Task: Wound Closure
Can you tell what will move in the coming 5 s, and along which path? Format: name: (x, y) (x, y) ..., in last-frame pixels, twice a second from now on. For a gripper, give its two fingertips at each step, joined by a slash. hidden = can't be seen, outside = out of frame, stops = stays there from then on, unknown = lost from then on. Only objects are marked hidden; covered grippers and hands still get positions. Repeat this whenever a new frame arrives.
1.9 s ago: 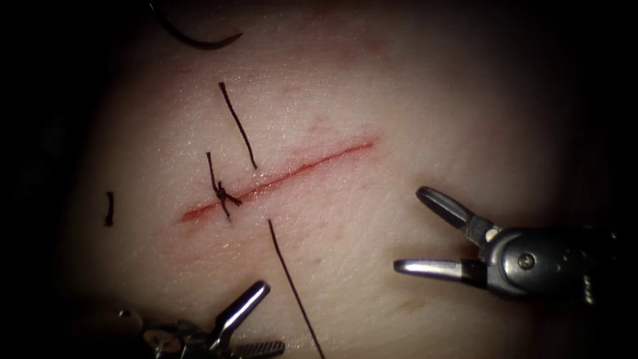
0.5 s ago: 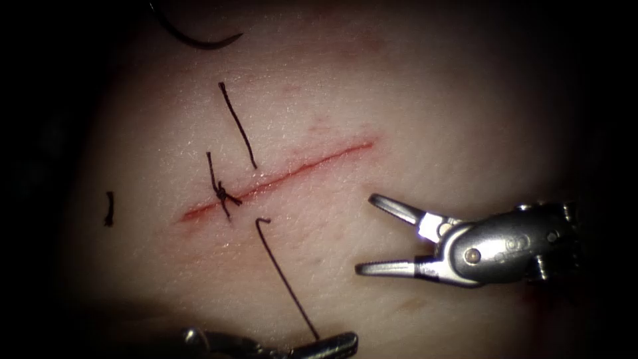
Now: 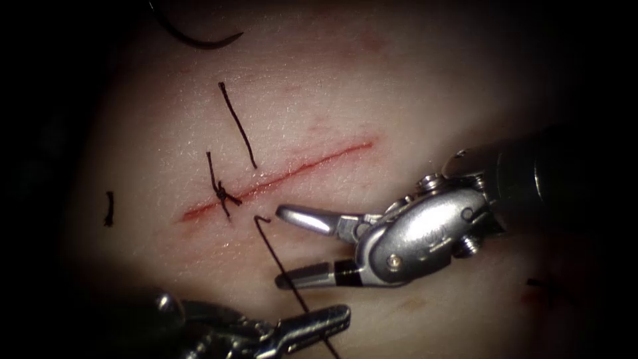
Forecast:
black suture thread: (265, 220) (259, 222) (261, 219) (274, 203) (273, 199) (274, 199) (275, 199) (272, 200) (253, 203) (214, 195) (174, 172)
left gripper: (348, 310)/(349, 321) (335, 304)/(336, 318) (333, 299)/(336, 329) (347, 293)/(351, 349) (341, 284)/(339, 329) (340, 311)/(341, 341) (339, 339)/(343, 354) (327, 353)/(331, 358) (266, 328)/(270, 335) (171, 288)/(176, 301) (121, 289)/(128, 303)
right gripper: (277, 210)/(276, 282) (254, 255)/(254, 268) (259, 243)/(259, 255) (286, 187)/(286, 196) (292, 153)/(292, 162) (289, 151)/(289, 160) (286, 149)/(286, 158) (286, 151)/(286, 162) (291, 167)/(291, 178) (314, 163)/(313, 190) (355, 104)/(349, 175)

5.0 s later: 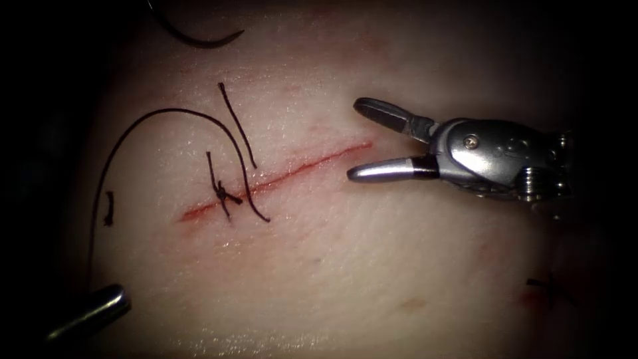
black suture thread: (174, 172) (181, 189) (187, 184) (192, 178) (201, 175) (206, 179) (211, 189) (214, 194) (209, 178) (205, 164) (206, 160)
left gripper: (121, 289)/(128, 303) (142, 342)/(148, 353) (158, 331)/(163, 343) (168, 241)/(173, 253) (199, 182)/(203, 194) (214, 217)/(217, 230) (231, 223)/(233, 237) (244, 235)/(245, 248) (236, 174)/(235, 191) (231, 120)/(228, 138) (233, 101)/(230, 115)
right gripper: (355, 104)/(349, 175) (189, 76)/(187, 88) (143, 81)/(141, 91) (161, 119)/(161, 131) (176, 143)/(178, 156) (166, 109)/(167, 169) (165, 116)/(165, 182) (168, 118)/(168, 184) (167, 148)/(173, 214) (166, 174)/(180, 241) (172, 184)/(190, 249)

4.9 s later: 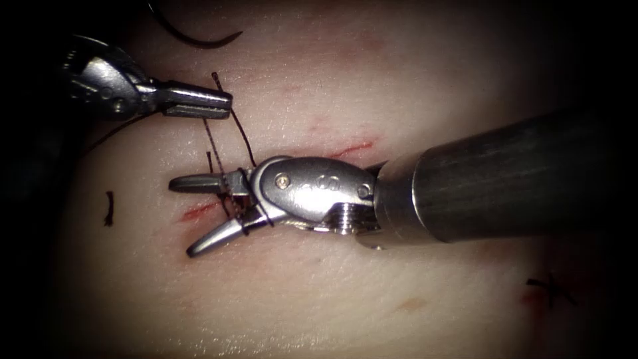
black suture thread: (207, 160) (199, 162) (197, 175) (199, 189) (206, 194) (209, 194) (207, 189) (204, 179) (199, 174) (204, 177) (186, 171)
left gripper: (232, 99)/(229, 114) (236, 110)/(234, 123) (208, 160)/(207, 175) (218, 192)/(218, 202) (219, 202)/(222, 212) (219, 208)/(225, 219) (219, 196)/(226, 209) (220, 174)/(227, 187) (218, 166)/(224, 181) (214, 181)/(220, 195) (186, 130)/(191, 145)
right gripper: (169, 184)/(188, 252) (180, 181)/(195, 236) (196, 190)/(202, 219) (190, 175)/(205, 239) (209, 145)/(205, 209) (214, 135)/(202, 196) (218, 118)/(199, 175) (223, 93)/(195, 146) (212, 81)/(183, 131) (212, 79)/(203, 96) (221, 96)/(215, 106)

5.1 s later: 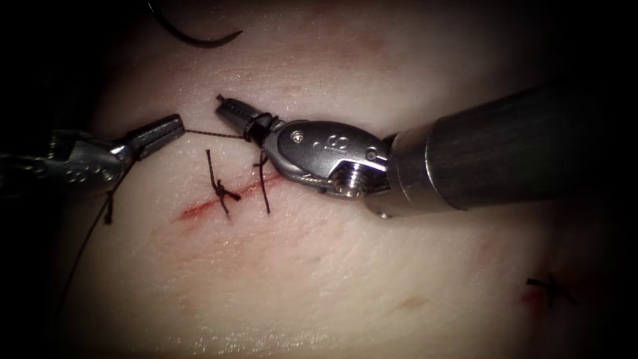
black suture thread: (181, 170) (217, 135) (220, 137) (223, 139) (211, 143) (209, 149) (211, 156) (213, 163) (208, 166) (205, 170) (214, 179)
left gripper: (179, 117)/(184, 132) (157, 28)/(161, 43) (143, 17)/(147, 29) (136, 10)/(141, 23) (130, 22)/(135, 35) (126, 28)/(131, 41) (123, 53)/(128, 66) (121, 94)/(127, 109) (133, 155)/(140, 173) (162, 212)/(168, 232) (180, 223)/(185, 242)
right gripper: (223, 100)/(217, 111) (248, 153)/(242, 163) (257, 198)/(250, 207) (268, 222)/(261, 231) (255, 225)/(248, 235) (255, 235)/(248, 244) (264, 237)/(252, 263) (275, 234)/(255, 287) (246, 218)/(233, 259) (174, 172)/(172, 183) (147, 145)/(146, 156)

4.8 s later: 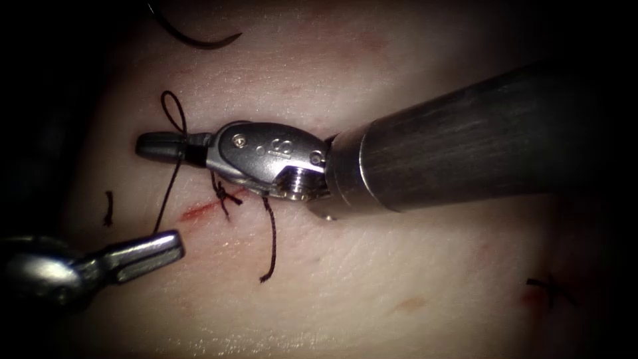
black suture thread: (209, 175) (222, 184) (234, 194) (228, 202) (226, 209) (230, 214) (231, 217) (237, 226) (244, 238) (250, 251) (251, 238)
left gripper: (177, 233)/(182, 253) (184, 208)/(188, 224) (190, 182)/(193, 195) (201, 172)/(203, 186) (202, 175)/(204, 188) (200, 181)/(202, 194) (199, 188)/(201, 201) (200, 260)/(202, 273) (201, 330)/(204, 343) outside outside
right gripper: (139, 140)/(137, 151) (160, 153)/(161, 165) (182, 167)/(185, 179) (191, 217)/(221, 248) (193, 254)/(244, 296) (212, 270)/(265, 309) (239, 281)/(257, 295) (242, 260)/(252, 269) (242, 228)/(252, 237) (245, 182)/(255, 190) (237, 147)/(246, 156)

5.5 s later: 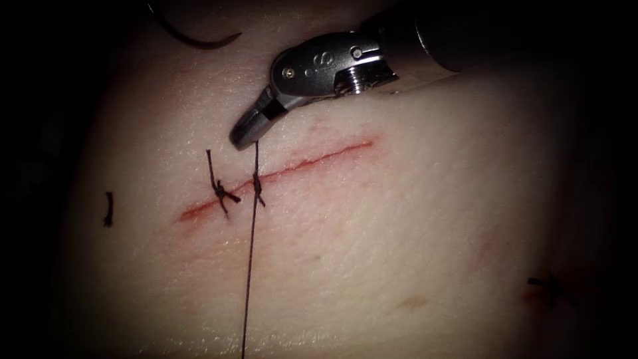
black suture thread: (252, 231) (255, 226) (244, 230) (236, 219) (223, 202) (208, 189) (205, 183) (199, 179) stops
left gripper: outside outside (191, 317)/(194, 337) (222, 252)/(222, 274) (256, 162)/(255, 182) (273, 100)/(273, 114) (261, 103)/(261, 116) (253, 112)/(253, 124) stops
right gripper: (231, 139)/(239, 149) (218, 103)/(250, 154) (267, 71)/(273, 134) (240, 113)/(232, 179) (184, 172)/(179, 225) (153, 208)/(153, 238) (166, 231)/(168, 259) (181, 238)/(184, 286) stops

